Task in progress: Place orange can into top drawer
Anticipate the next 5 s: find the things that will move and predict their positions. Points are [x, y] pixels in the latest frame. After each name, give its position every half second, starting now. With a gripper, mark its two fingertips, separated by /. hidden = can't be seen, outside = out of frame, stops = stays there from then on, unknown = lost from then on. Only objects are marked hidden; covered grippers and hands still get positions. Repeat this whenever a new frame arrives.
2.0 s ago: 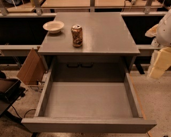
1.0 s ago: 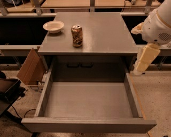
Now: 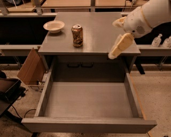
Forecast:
orange can: [77, 36] [77, 36] [77, 36] [77, 36] [77, 36] [77, 35] [76, 35] [76, 35] [73, 33] [71, 32] [69, 37]
robot gripper: [111, 57]/[113, 24] [85, 47]/[95, 19] [74, 41]/[88, 19] [70, 38]/[86, 21] [69, 35]/[83, 24] [69, 30]/[77, 22] [69, 28]/[74, 22] [68, 28]/[73, 22] [65, 26]/[71, 19] [60, 25]/[67, 17] [56, 31]/[64, 21]

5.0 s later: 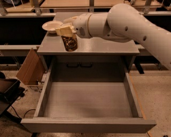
orange can: [69, 37] [74, 54] [75, 63] [75, 69] [75, 75] [71, 81] [68, 86] [68, 88] [68, 91] [68, 93] [68, 93]
robot gripper: [56, 31]/[64, 21] [62, 48]/[69, 38] [64, 58]/[71, 48] [65, 65]/[72, 55] [65, 71]/[72, 62] [63, 77]/[69, 68] [61, 83]/[67, 75] [59, 84]/[66, 74] [57, 87]/[67, 73] [57, 95]/[75, 69] [58, 94]/[75, 67]

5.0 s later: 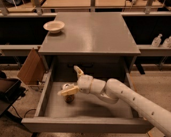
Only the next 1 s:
robot gripper: [58, 94]/[75, 67] [63, 78]/[75, 52] [69, 56]/[79, 29]

